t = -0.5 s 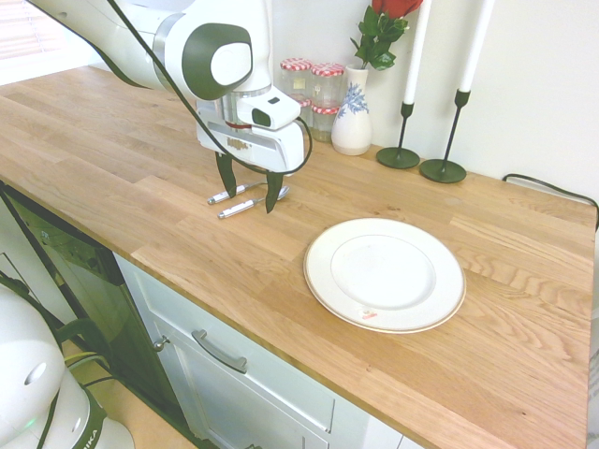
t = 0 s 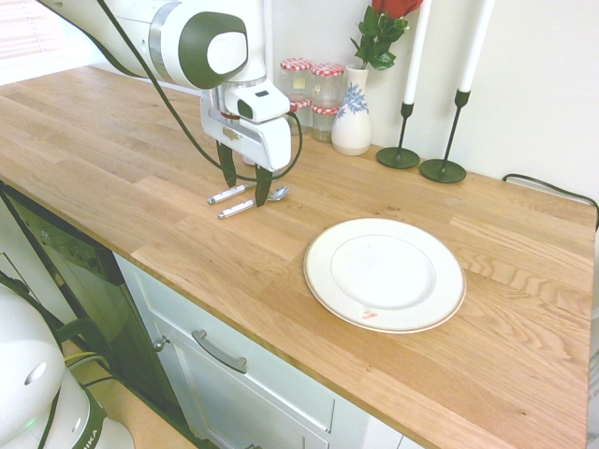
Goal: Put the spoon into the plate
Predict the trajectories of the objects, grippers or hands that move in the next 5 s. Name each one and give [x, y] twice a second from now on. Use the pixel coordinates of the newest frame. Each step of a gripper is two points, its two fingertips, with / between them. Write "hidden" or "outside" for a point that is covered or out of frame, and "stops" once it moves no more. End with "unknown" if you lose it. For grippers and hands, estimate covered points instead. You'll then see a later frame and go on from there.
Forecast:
white-handled spoon: [255, 202] [255, 202] [255, 202] [255, 202] [255, 202] [262, 187] [270, 171] [291, 173] [339, 208] [387, 243] [402, 254]
gripper: [263, 202]/[235, 185] [257, 215]/[237, 196] [260, 221]/[241, 201] [255, 219]/[238, 202] [241, 214]/[234, 207] [234, 208]/[233, 207] [240, 188]/[239, 187] [290, 182]/[288, 181] [358, 242]/[356, 240] [388, 268]/[386, 267] [390, 269]/[388, 267]

